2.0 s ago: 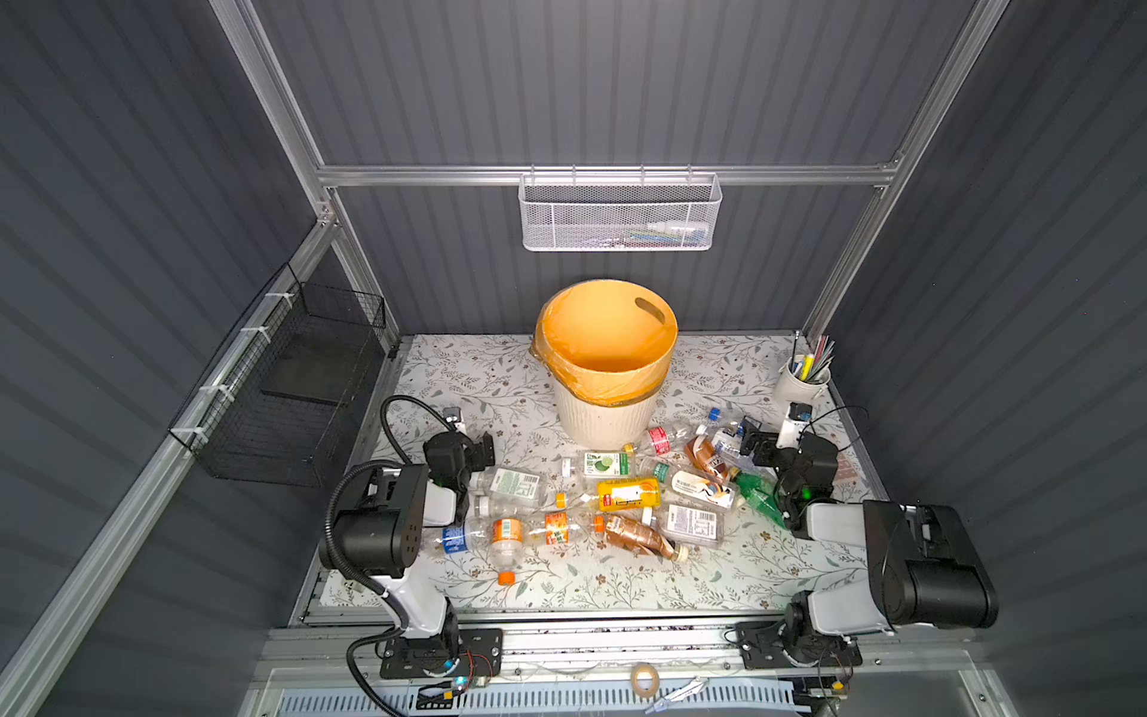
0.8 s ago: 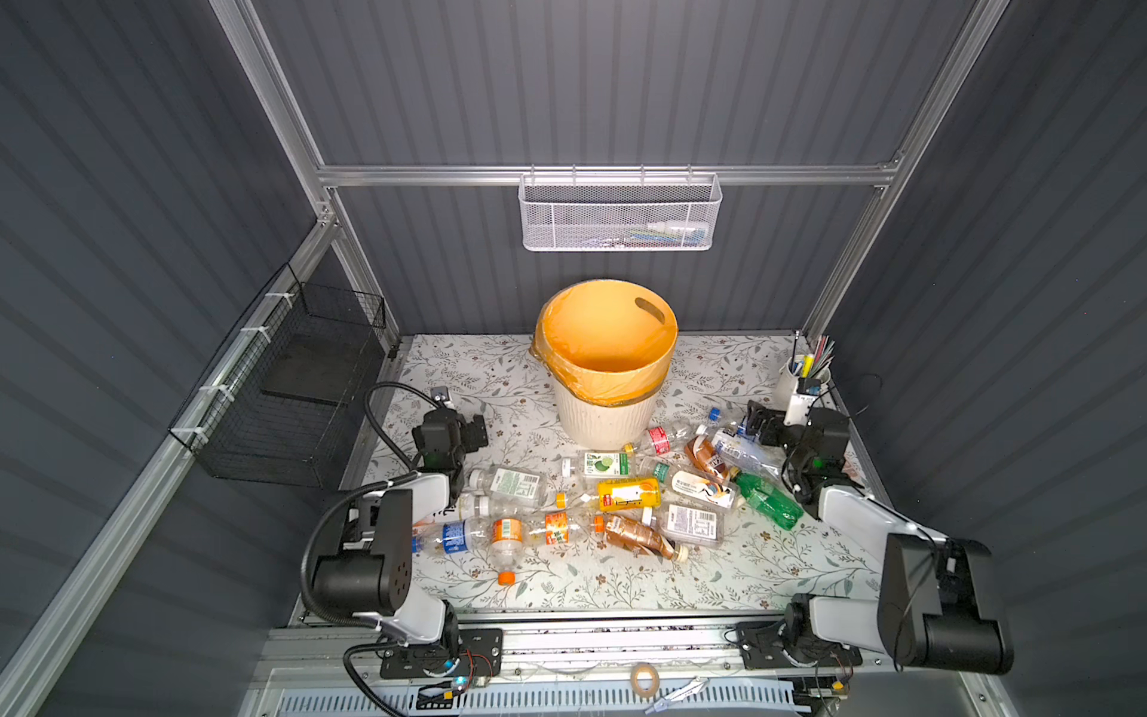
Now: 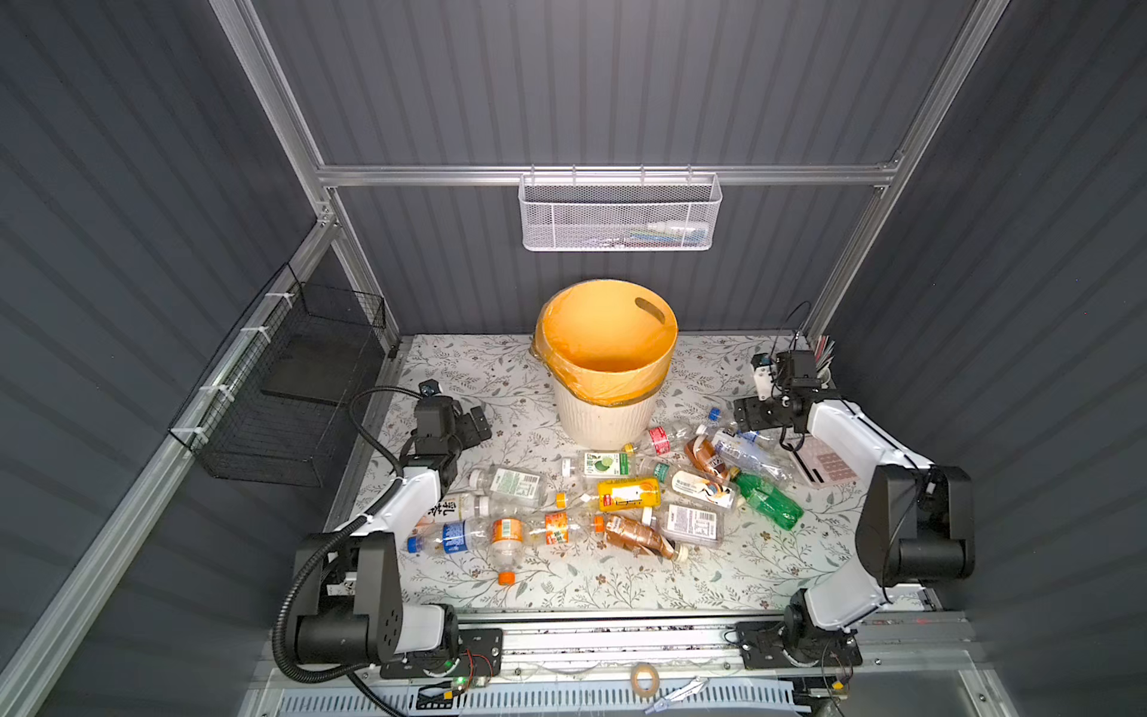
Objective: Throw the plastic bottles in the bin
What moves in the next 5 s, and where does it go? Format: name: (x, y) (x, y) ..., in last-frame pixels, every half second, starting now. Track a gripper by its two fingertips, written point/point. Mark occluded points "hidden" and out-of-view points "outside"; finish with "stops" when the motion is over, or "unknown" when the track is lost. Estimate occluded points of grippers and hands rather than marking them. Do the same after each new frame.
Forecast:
blue-capped clear water bottle: (733, 430) (733, 430) (740, 421) (746, 409) (753, 366) (702, 290) hidden hidden hidden hidden hidden
left gripper: (480, 407)/(491, 434) (482, 409)/(493, 436) (482, 409)/(493, 436) (479, 409)/(491, 436) (475, 408)/(491, 434) (475, 412)/(491, 437) (473, 412)/(490, 439) (493, 415)/(508, 444) (497, 417)/(511, 445) (500, 423)/(515, 450) (503, 424)/(516, 451)
right gripper: (737, 400)/(735, 428) (733, 410)/(738, 439) (729, 409)/(737, 436) (733, 399)/(735, 425) (748, 357)/(743, 380) (691, 287)/(704, 315) (692, 292)/(713, 319) (723, 358)/(738, 383) (730, 407)/(739, 433) (740, 427)/(736, 455) (731, 427)/(734, 455)

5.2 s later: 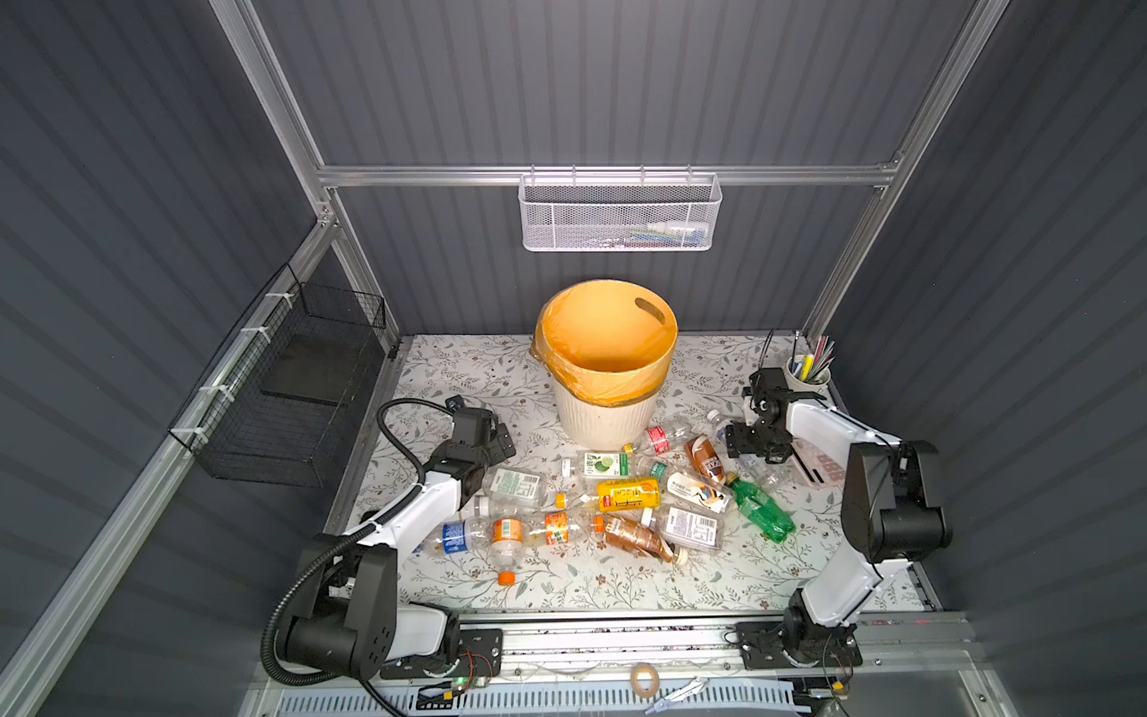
white-capped clear water bottle: (742, 450) (750, 429) (761, 359) (689, 284) (606, 366) hidden hidden hidden hidden hidden hidden
left gripper: (504, 425)/(516, 452) (501, 424)/(514, 451) (500, 423)/(513, 450) (497, 422)/(511, 449) (493, 428)/(505, 454) (490, 434)/(504, 455) (503, 439)/(512, 457) (522, 446)/(512, 473) (530, 448)/(508, 481) stops
right gripper: (728, 427)/(733, 455) (735, 409)/(737, 436) (755, 347)/(752, 371) (687, 268)/(709, 300) (674, 281)/(695, 312) (721, 366)/(740, 393) (741, 403)/(758, 427) (748, 405)/(765, 427) (758, 407)/(774, 429) (766, 409)/(782, 432) (774, 411)/(791, 436)

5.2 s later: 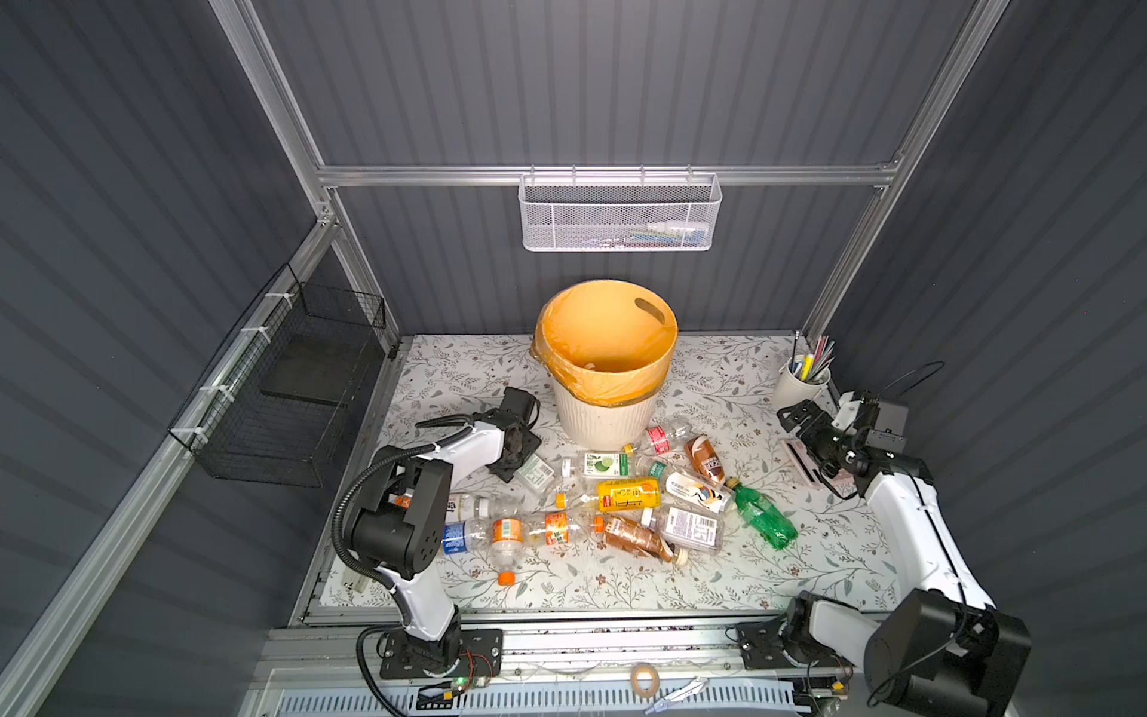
square bottle with pale green label: (530, 471) (513, 394) (590, 301) (615, 364) stops
brown coffee bottle: (708, 461) (708, 461) (708, 461) (708, 461) (708, 461) (708, 461) (708, 461) (713, 459) (723, 434) (716, 335) (645, 285)
white-label bottle with green neck band: (692, 489) (692, 489) (692, 489) (692, 489) (692, 489) (692, 489) (692, 489) (691, 489) (687, 485) (691, 473) (694, 466)
left gripper: (538, 443)/(511, 479) (515, 362)/(499, 402) (591, 247)/(593, 281) (561, 281)/(566, 315) (536, 333)/(545, 366) (516, 355)/(530, 385) (500, 373)/(518, 400) (496, 374)/(514, 401) (494, 380)/(514, 407) (493, 390)/(513, 417) (491, 396)/(511, 423)
right gripper: (778, 412)/(794, 437) (780, 413)/(796, 437) (772, 418)/(790, 443) (772, 418)/(790, 443) (733, 430)/(753, 450) (721, 429)/(728, 455) (708, 429)/(705, 459) (704, 431)/(703, 460) (716, 402)/(715, 427) (710, 312)/(722, 338) (643, 247)/(663, 274)

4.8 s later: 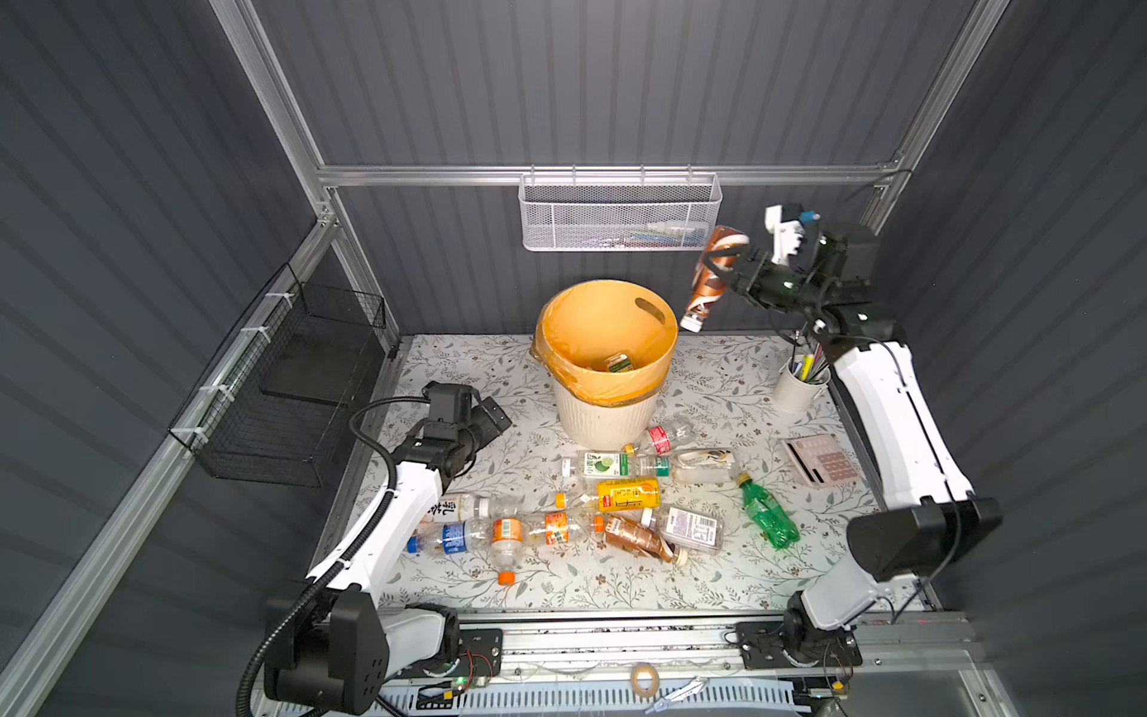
brown coffee bottle: (711, 276) (634, 319) (617, 364) stops
green soda bottle: (767, 513) (767, 513) (767, 513) (767, 513) (765, 513) (764, 511) (773, 464) (738, 357) (667, 298) hidden hidden
left gripper: (493, 396)/(513, 423) (490, 396)/(510, 423) (491, 397)/(510, 423) (497, 398)/(516, 425) (499, 399)/(517, 427) (500, 400)/(518, 428) (499, 400)/(517, 428) (496, 403)/(514, 431) (490, 419)/(496, 446) (485, 443)/(469, 475) (483, 457)/(458, 501)
right gripper: (706, 258)/(726, 285) (685, 306)/(701, 332) (746, 399)/(753, 425) (765, 466)/(751, 494) (756, 479)/(744, 507) (756, 480)/(743, 505) (766, 444)/(762, 470) (726, 350)/(742, 376) (673, 301)/(696, 327) (708, 328)/(726, 354) (720, 365)/(738, 389)

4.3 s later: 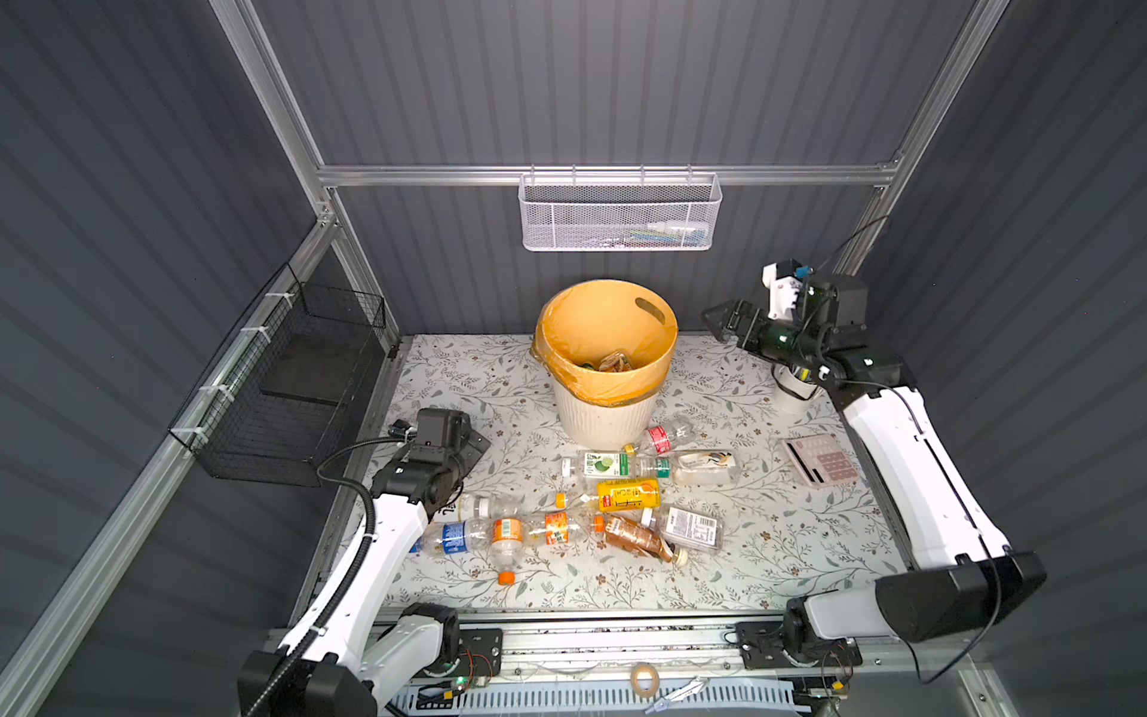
bottle with white and orange label: (446, 509) (446, 509) (446, 509) (449, 500) (455, 481) (489, 449) (543, 409) (597, 368) (608, 360) stops
left gripper: (486, 437)/(473, 464) (483, 452)/(463, 490) (481, 466)/(452, 517) (483, 471)/(448, 523) (489, 458)/(458, 500) (508, 418)/(485, 455) (537, 358)/(523, 395) (566, 299)/(561, 335) (533, 332)/(541, 364) (512, 358)/(526, 390) (509, 362)/(524, 394)
right gripper: (703, 314)/(720, 341) (715, 350)/(733, 375) (728, 387)/(746, 409) (734, 406)/(752, 427) (737, 409)/(755, 431) (740, 413)/(757, 435) (741, 418)/(759, 439) (743, 422)/(761, 444) (723, 441)/(746, 478) (710, 454)/(733, 504) (714, 456)/(733, 507)

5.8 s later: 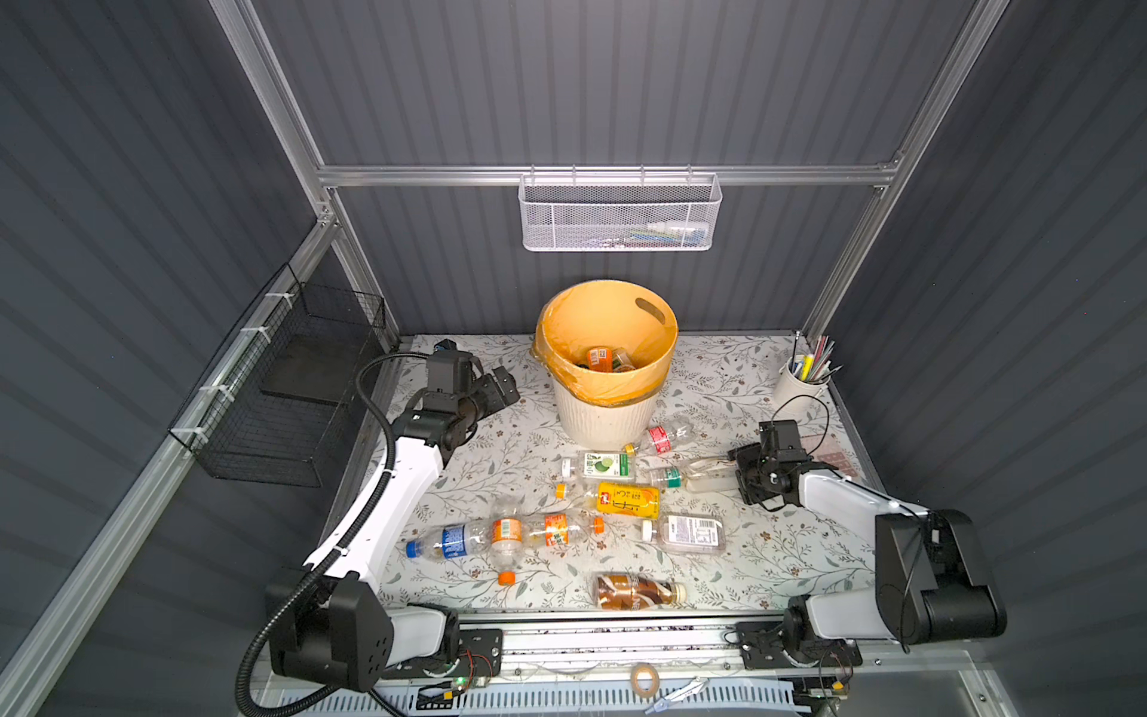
white-label bottle with green neck band: (701, 475) (719, 459) (744, 392) (723, 356) (648, 354) (618, 353) stops
brown tea bottle: (636, 592) (645, 638) (645, 638) (645, 638) (645, 638) (645, 638) (645, 638) (645, 638) (647, 624) (658, 549) (674, 432)
left gripper: (505, 367)/(520, 398) (507, 378)/(523, 409) (508, 384)/(523, 415) (508, 389)/(522, 419) (506, 391)/(520, 422) (505, 395)/(520, 425) (504, 398)/(520, 429) (504, 402)/(520, 432) (503, 402)/(519, 433) (500, 406)/(517, 436) (496, 410)/(514, 439)
right gripper: (731, 452)/(744, 497) (753, 441)/(763, 486) (789, 372)/(799, 417) (782, 337)/(794, 378) (727, 339)/(745, 374) (692, 408)/(715, 433) (670, 519)/(697, 533) (649, 631)/(679, 633) (634, 633)/(668, 636) (636, 553)/(669, 566) (656, 427)/(688, 459)

